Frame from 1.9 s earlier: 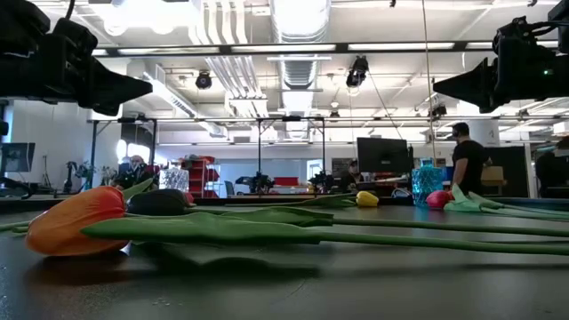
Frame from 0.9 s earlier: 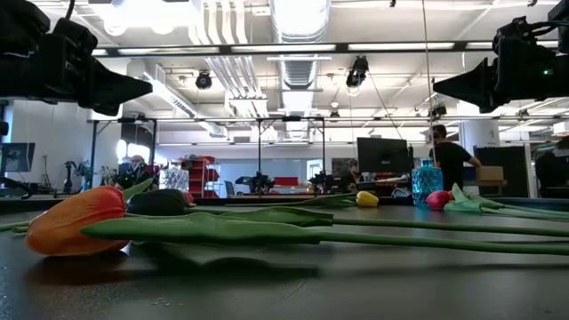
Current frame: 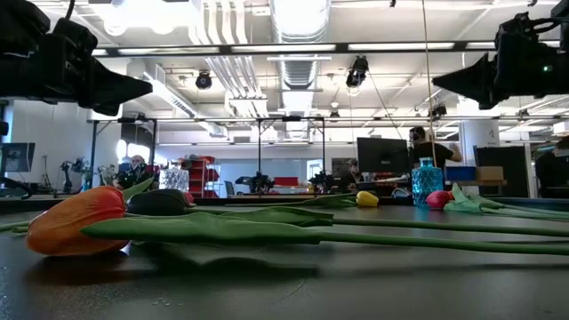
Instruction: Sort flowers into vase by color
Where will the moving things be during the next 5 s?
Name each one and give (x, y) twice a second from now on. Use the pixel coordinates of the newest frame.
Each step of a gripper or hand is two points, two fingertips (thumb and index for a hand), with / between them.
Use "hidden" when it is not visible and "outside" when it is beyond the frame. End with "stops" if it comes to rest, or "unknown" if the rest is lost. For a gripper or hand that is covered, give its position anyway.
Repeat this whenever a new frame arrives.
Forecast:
red tulip: (471, 204) (471, 204) (471, 204) (471, 204) (457, 176) (432, 130) (408, 83) (388, 63) (371, 61) (345, 61) (311, 54)
left gripper: (153, 87)/(150, 89) (153, 76)/(151, 78) (154, 68)/(152, 71) (155, 73)/(153, 76) (155, 77)/(153, 79) (155, 76)/(152, 78) (155, 75)/(152, 78) (155, 69)/(153, 72) (156, 60)/(153, 62) (170, 54)/(167, 57) (217, 52)/(214, 55)
right gripper: (432, 81)/(435, 84) (434, 104)/(433, 100) (457, 163)/(442, 159) (472, 201)/(452, 202) (456, 178)/(441, 181) (430, 127)/(419, 130) (404, 77)/(397, 78) (383, 56)/(379, 58) (366, 56)/(364, 58) (340, 58)/(339, 60) (305, 50)/(307, 52)

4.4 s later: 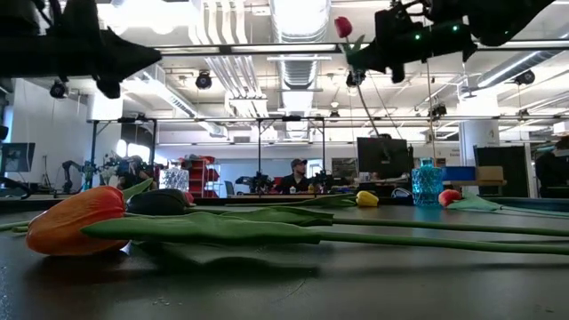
red tulip: (354, 62) (312, 58) (308, 37) (308, 37) (300, 40) (262, 54) (224, 67) (196, 76) (186, 81) (187, 95) (184, 108)
left gripper: (162, 54)/(159, 57) (203, 53)/(200, 56) (274, 47)/(271, 50) (296, 48)/(293, 50) (306, 50)/(304, 53) (269, 62)/(266, 64) (232, 73)/(228, 75) (204, 80)/(199, 82) (194, 84)/(186, 85) (195, 100)/(187, 101) (191, 110)/(183, 111)
right gripper: (349, 59)/(347, 60) (306, 55)/(308, 58) (302, 28)/(304, 30) (302, 28)/(304, 30) (303, 28)/(305, 31) (307, 32)/(309, 35) (311, 35)/(314, 39) (313, 39)/(317, 42) stops

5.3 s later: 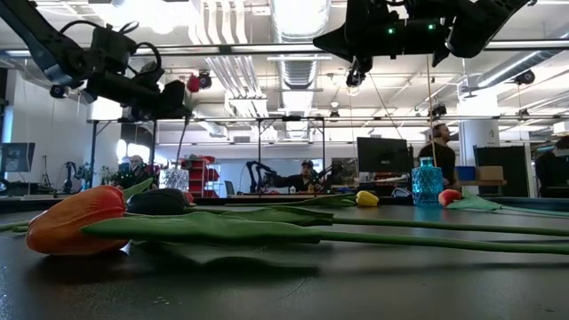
red tulip: (185, 117) (206, 118) stops
yellow tulip: (93, 208) (93, 208) (93, 208) (93, 208) (93, 208) (93, 207) (107, 190) (183, 116) (247, 57) (275, 52) (309, 53)
left gripper: (192, 113)/(182, 113) (182, 106)/(164, 108) (159, 106)/(150, 115) (108, 158)/(101, 162) (119, 173)/(104, 182) (125, 200)/(108, 206) (127, 190)/(118, 192) (196, 105)/(192, 108) (256, 42)/(253, 44) (282, 35)/(278, 37) (283, 43)/(279, 47)
right gripper: (312, 40)/(316, 43) (312, 41)/(316, 44) (311, 52)/(315, 55) (325, 98)/(328, 100) (333, 100)/(336, 103) (335, 97)/(338, 100) (335, 97)/(338, 100) (329, 84)/(332, 88) (309, 63)/(314, 68) (285, 55)/(290, 59) (300, 56)/(303, 60)

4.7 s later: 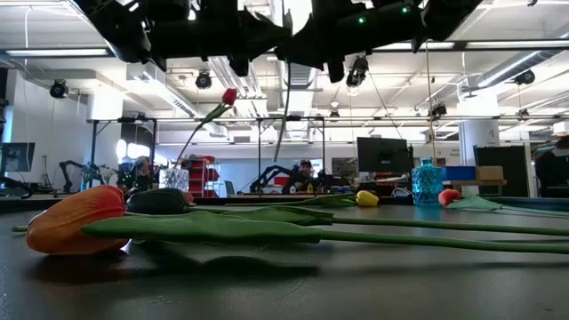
yellow tulip: (285, 50) (324, 56) (362, 62) (401, 68) (403, 83) (405, 98) (408, 110) (403, 118) (394, 123) stops
left gripper: (292, 32)/(288, 35) (276, 51)/(273, 56) (261, 69)/(258, 77) (246, 88)/(243, 99) (246, 88)/(243, 99) (246, 88)/(243, 99) (246, 93)/(242, 104) (249, 103)/(245, 113) (248, 106)/(246, 114) (242, 103)/(240, 109) (231, 98)/(229, 103)
right gripper: (275, 52)/(280, 56) (317, 59)/(318, 62) (359, 67)/(356, 68) (402, 75)/(395, 74) (403, 89)/(396, 88) (404, 104)/(397, 103) (409, 113)/(396, 113) (413, 107)/(395, 105) (412, 92)/(399, 90) (404, 78)/(398, 76) (376, 94)/(370, 90)

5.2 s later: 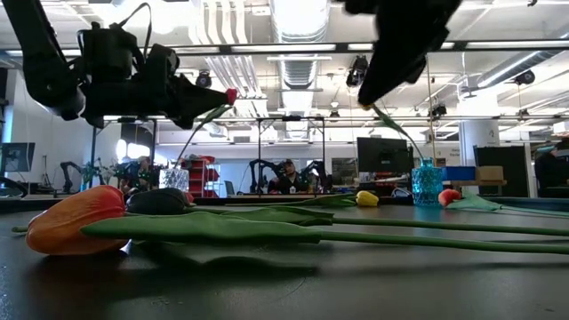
black flower with leafless stem: (311, 199) (311, 199) (311, 199) (311, 199) (311, 199) (311, 199) (311, 199) (311, 199) (312, 194) (314, 166) (316, 138)
left gripper: (229, 96)/(227, 100) (229, 96)/(227, 100) (235, 109)/(233, 113) (269, 128)/(266, 132) (295, 150)/(292, 153) (301, 171)/(295, 174) (305, 188)/(299, 190) (299, 193)/(294, 194) (298, 193)/(294, 194) (302, 169)/(298, 171) (305, 146)/(301, 148)
right gripper: (364, 106)/(358, 101) (333, 155)/(325, 151) (343, 110)/(337, 107) (367, 106)/(362, 102) (384, 109)/(380, 105) (387, 108)/(383, 104) (389, 107)/(385, 102) stops
human hand: outside outside outside outside outside outside (145, 145)/(173, 171) (114, 207)/(148, 220) (74, 258)/(120, 265) outside outside

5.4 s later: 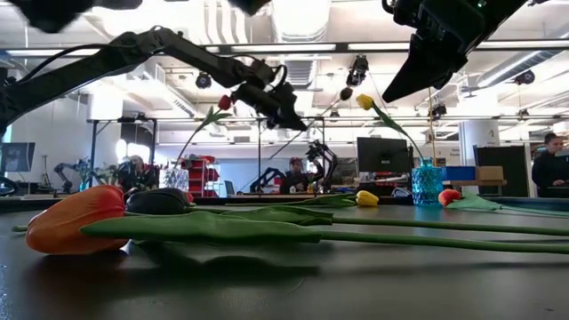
black flower with leafless stem: (318, 116) (311, 66) (300, 34) (269, 28) (228, 31) (183, 48) (182, 63) (186, 84) (189, 95) stops
left gripper: (308, 127)/(304, 130) (302, 80)/(299, 83) (293, 49)/(290, 52) (265, 41)/(262, 43) (227, 41)/(223, 44) (184, 57)/(180, 59) (181, 83)/(177, 85) (186, 105)/(181, 106) (187, 114)/(182, 116) stops
right gripper: (387, 103)/(382, 99) (386, 102)/(381, 97) (388, 105)/(382, 100) (383, 100)/(378, 96) (375, 95)/(371, 90) (366, 87)/(361, 83) (363, 85)/(359, 80) stops

